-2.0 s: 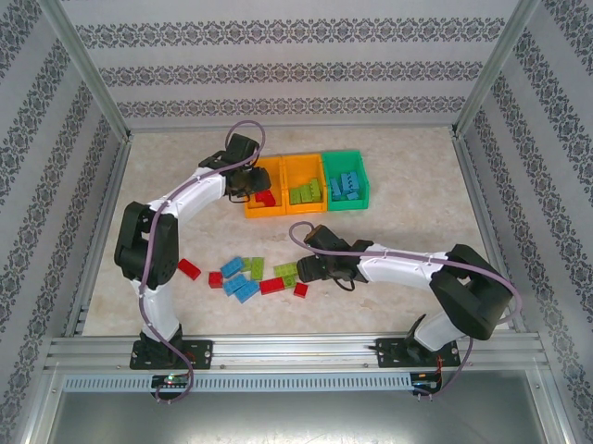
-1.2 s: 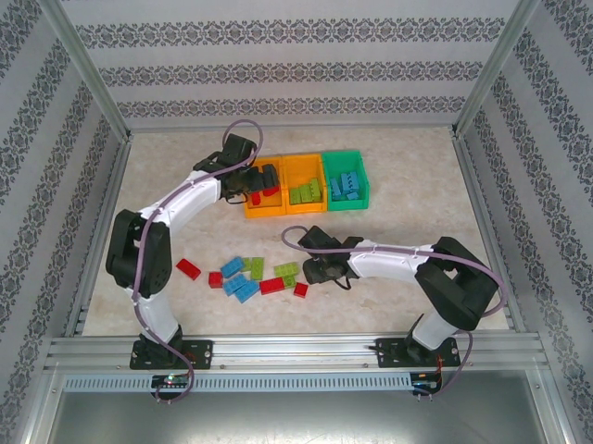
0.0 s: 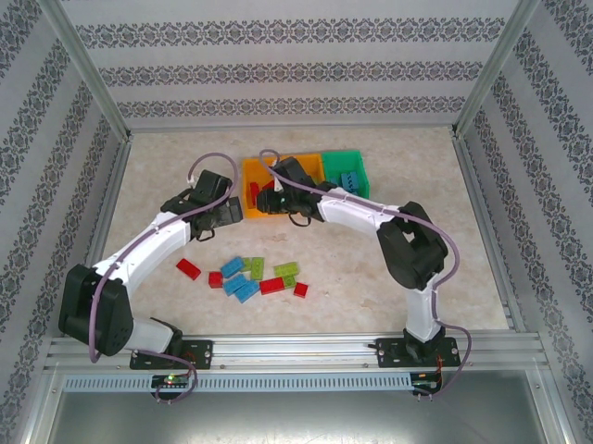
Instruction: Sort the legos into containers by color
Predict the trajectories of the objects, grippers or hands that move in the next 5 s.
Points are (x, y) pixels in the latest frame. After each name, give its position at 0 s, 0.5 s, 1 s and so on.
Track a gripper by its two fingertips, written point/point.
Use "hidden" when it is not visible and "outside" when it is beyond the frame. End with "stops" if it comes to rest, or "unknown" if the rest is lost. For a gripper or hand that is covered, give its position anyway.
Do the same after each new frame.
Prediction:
long red brick: (189, 269) (189, 269) (189, 269) (189, 269) (190, 269) (193, 265) hidden hidden (268, 190) stops
robot's left gripper: (199, 217)/(232, 210) (182, 254)/(215, 242) (180, 283)/(211, 265) (177, 282)/(200, 262) (184, 278)/(202, 263) (193, 269)/(200, 263) (202, 226)/(208, 221) (253, 183)/(260, 181) (257, 181)/(270, 179) (253, 183)/(279, 179) (242, 184)/(271, 179)
robot's right gripper: (261, 203)/(269, 203) (258, 192)/(272, 195) (253, 191)/(271, 194) (249, 186)/(268, 190) (258, 190)/(279, 192) (293, 200)/(315, 204) (302, 238)/(324, 234) (295, 280)/(315, 265) (295, 303)/(311, 283) (296, 302)/(308, 285) (299, 294)/(304, 286)

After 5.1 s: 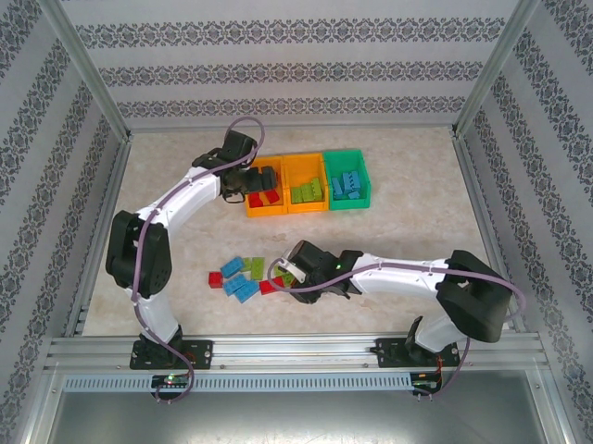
small red brick: hidden (284, 243) hidden hidden hidden hidden (270, 199) stops
robot's left gripper: (239, 188)/(269, 183) (222, 200)/(254, 194) (206, 219)/(239, 213) (197, 237)/(231, 231) (197, 241)/(230, 235) (196, 245)/(229, 237) (190, 267)/(221, 256) (192, 282)/(220, 272) (199, 284)/(224, 277) (205, 284)/(222, 279) (209, 278)/(218, 276)
robot's right gripper: (297, 291)/(303, 284) (283, 250)/(290, 245) (261, 199)/(269, 199) (261, 192)/(270, 195) (260, 189)/(271, 194) (258, 188)/(272, 194) (255, 178)/(273, 185) (265, 176)/(283, 184) (274, 181)/(292, 189) (278, 184)/(296, 192) (279, 184)/(298, 193)

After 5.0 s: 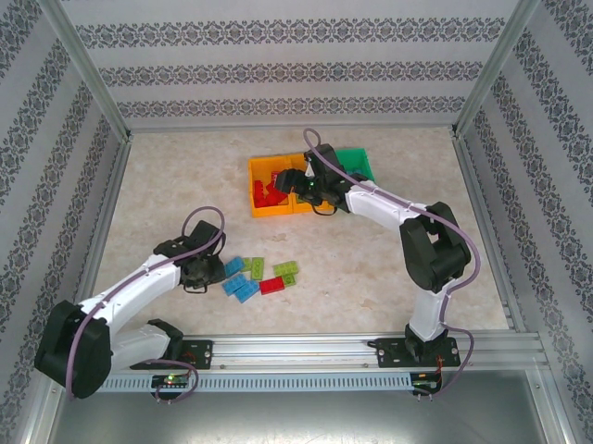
long green brick: (285, 268) (285, 268) (285, 268) (285, 268) hidden hidden hidden hidden hidden hidden (310, 195)
robot's left gripper: (208, 278)/(218, 275) (218, 227)/(228, 224) (258, 179)/(268, 178) (261, 181)/(280, 179) (245, 175)/(277, 170) (233, 188)/(265, 184) (220, 191)/(252, 185) (215, 197)/(248, 190) (210, 223)/(243, 218) (207, 234)/(239, 228) (210, 258)/(242, 253)
robot's right gripper: (279, 184)/(298, 193) (291, 196)/(311, 202) (295, 242)/(317, 239) (286, 261)/(315, 257) (275, 268)/(304, 262) (273, 276)/(302, 267) (280, 272)/(299, 266) (290, 243)/(310, 240) (299, 189)/(317, 192) (298, 182)/(320, 185) (295, 181)/(321, 185)

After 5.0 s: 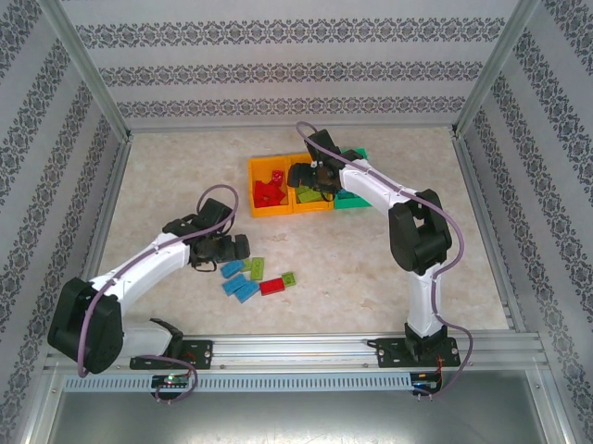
long blue brick: (232, 267) hidden hidden hidden (232, 267) hidden hidden hidden hidden (351, 182) (350, 181)
robot's left gripper: (209, 256)/(242, 251) (213, 271)/(245, 269) (213, 279)/(244, 268) (220, 279)/(245, 260) (223, 275)/(244, 260) (225, 275)/(241, 263) (227, 249)/(243, 238) (287, 192)/(305, 187) (340, 171)/(356, 167) (344, 176)/(366, 167) (339, 168)/(364, 158)
robot's right gripper: (295, 181)/(321, 186) (291, 179)/(317, 183) (293, 183)/(319, 188) (294, 185)/(320, 190) (295, 186)/(320, 191) (295, 186)/(320, 191) (303, 180)/(330, 185) (364, 214)/(391, 226) (369, 240)/(395, 253) (363, 243)/(390, 254) (346, 251)/(374, 255)

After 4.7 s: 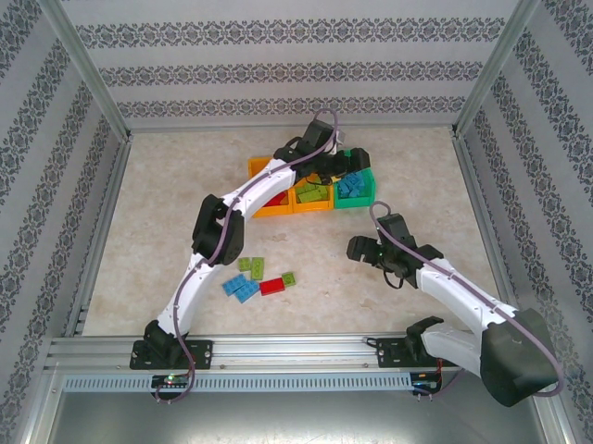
small green brick: (288, 279) (288, 279) (288, 279) hidden hidden hidden hidden hidden hidden hidden (302, 187)
robot's left gripper: (343, 175)/(367, 166) (326, 162)/(352, 153) (266, 188)/(293, 178) (243, 194)/(270, 183) (235, 196)/(263, 185) (234, 201)/(261, 190) (227, 205)/(255, 194) (217, 213)/(246, 201) (214, 231)/(244, 220) (224, 252)/(253, 243) (230, 262)/(253, 255)
robot's right gripper: (354, 249)/(381, 256) (329, 256)/(357, 254) (290, 268)/(314, 262) (287, 279)/(306, 272) (301, 270)/(318, 266) (305, 264)/(325, 260) (302, 274)/(318, 270) (308, 242)/(318, 241) (307, 184)/(317, 185) (301, 175)/(315, 176) (295, 179)/(316, 182)

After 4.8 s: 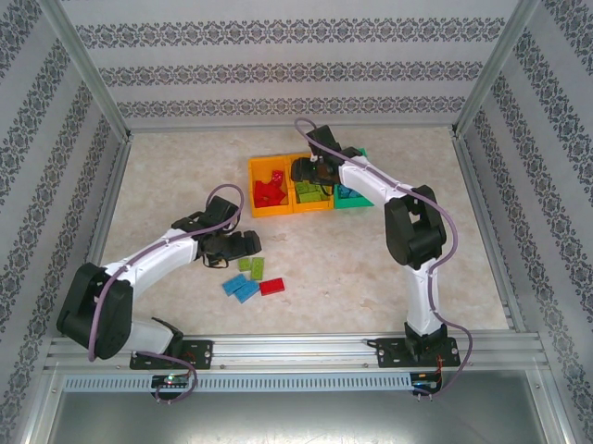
small green brick: (245, 265) (245, 265) (245, 265) (243, 265) (242, 265) (237, 264) (246, 255) (254, 246) stops
long green brick: (258, 268) (258, 268) (258, 268) (256, 268) (254, 268) (249, 268) (259, 258) (269, 249) (269, 249) hidden hidden
robot's left gripper: (228, 256)/(255, 249) (233, 264)/(251, 259) (233, 267)/(249, 263) (234, 267)/(251, 263) (238, 267)/(249, 265) (231, 266)/(243, 264) (243, 254)/(254, 251) (245, 249)/(265, 245) (236, 247)/(262, 241) (209, 255)/(239, 245) (205, 257)/(235, 247)
robot's right gripper: (297, 175)/(317, 177) (296, 177)/(317, 180) (298, 181)/(320, 184) (300, 184)/(322, 187) (305, 185)/(326, 188) (307, 185)/(328, 188) (305, 199)/(326, 201) (296, 220)/(318, 220) (280, 238)/(301, 236) (265, 252)/(287, 248) (260, 256)/(281, 252)

